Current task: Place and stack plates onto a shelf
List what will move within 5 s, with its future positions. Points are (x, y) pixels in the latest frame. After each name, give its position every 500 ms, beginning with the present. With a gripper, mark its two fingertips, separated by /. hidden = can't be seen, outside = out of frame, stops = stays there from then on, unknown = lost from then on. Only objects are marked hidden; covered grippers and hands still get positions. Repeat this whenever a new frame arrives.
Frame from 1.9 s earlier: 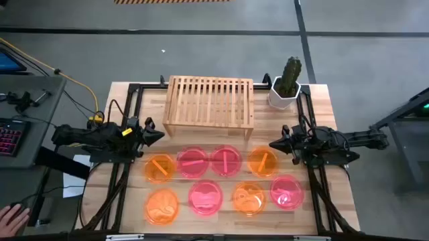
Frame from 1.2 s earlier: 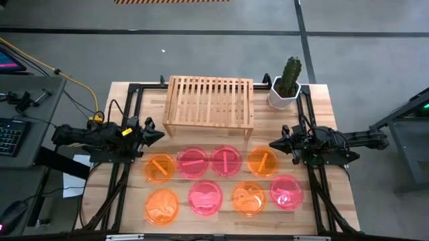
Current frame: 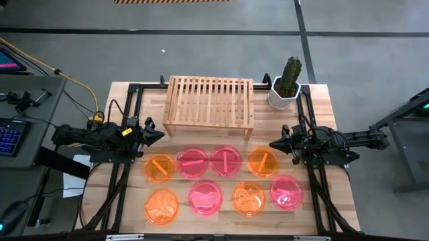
robot's right gripper: (270, 145)/(270, 145) (270, 145)/(270, 145) (270, 145)/(270, 145) (270, 145)/(270, 145) (270, 145)/(270, 145) (270, 144)/(270, 144) (275, 124)/(275, 124) (266, 129)/(268, 126) (279, 145)/(283, 143) (280, 154)/(284, 152) (279, 159)/(283, 157)

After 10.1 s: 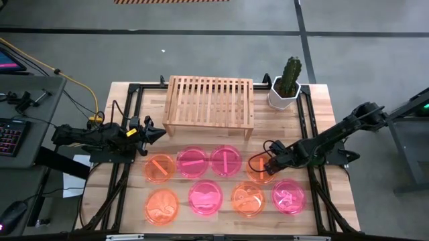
orange plate with tape strip: (261, 168) (261, 169) (259, 172) (255, 174) (247, 154) (239, 122) (235, 107) stops
translucent orange plate: (248, 199) (247, 199) (246, 203) (245, 206) stops
robot's right gripper: (271, 163)/(275, 160) (274, 161)/(274, 161) (274, 162)/(274, 162) (267, 162)/(267, 162) (252, 151)/(252, 151) (253, 106)/(253, 106) (251, 96)/(251, 96) (251, 91)/(255, 91) (241, 126)/(242, 120) (238, 148)/(237, 138) (237, 147)/(238, 139)

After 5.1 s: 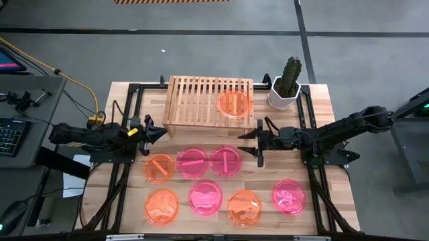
orange plate with tape strip: (159, 167) (159, 167) (159, 167) (159, 167) (159, 166) (158, 165) (159, 163) (165, 164) (182, 148) (210, 107) (233, 99)
robot's left gripper: (167, 130)/(167, 131) (179, 142)/(178, 149) (185, 173)/(182, 182) (173, 177)/(175, 185) (172, 171)/(175, 179) (168, 170)/(171, 175) (167, 171)/(167, 171) (168, 179)/(168, 179) (180, 162)/(180, 162) (204, 116)/(204, 116) (223, 106)/(223, 106)
robot's right gripper: (237, 147)/(238, 138) (237, 146)/(238, 137) (237, 146)/(238, 137) (237, 146)/(238, 137) (237, 143)/(238, 134) (237, 143)/(238, 134) (237, 143)/(238, 134) (237, 143)/(238, 134) (237, 141)/(238, 132) (242, 135)/(243, 126) (250, 143)/(250, 132)

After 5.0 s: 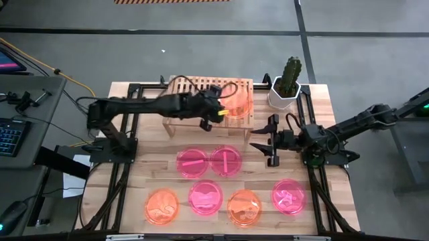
robot's left gripper: (223, 106)/(223, 106) (227, 114)/(227, 114) (226, 114)/(226, 114) (229, 108)/(227, 113) (227, 102)/(225, 108) (213, 117)/(212, 123) (204, 138)/(203, 143) (198, 138)/(197, 143) stops

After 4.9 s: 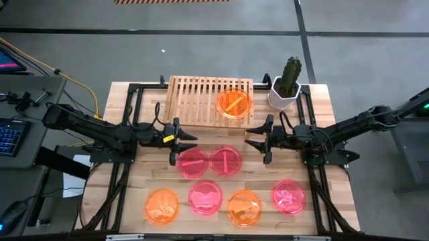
pink plate with tape strip: (192, 162) (192, 162) (192, 162) (192, 162) (192, 162) (193, 163) (193, 163) (196, 137) (194, 99) stops
robot's left gripper: (198, 140)/(197, 145) (189, 152)/(190, 156) (176, 149)/(179, 151) (176, 153)/(179, 155) (179, 155)/(182, 157) (180, 157)/(181, 157) (182, 153)/(182, 153) (183, 124)/(183, 124) (178, 91)/(178, 91) stops

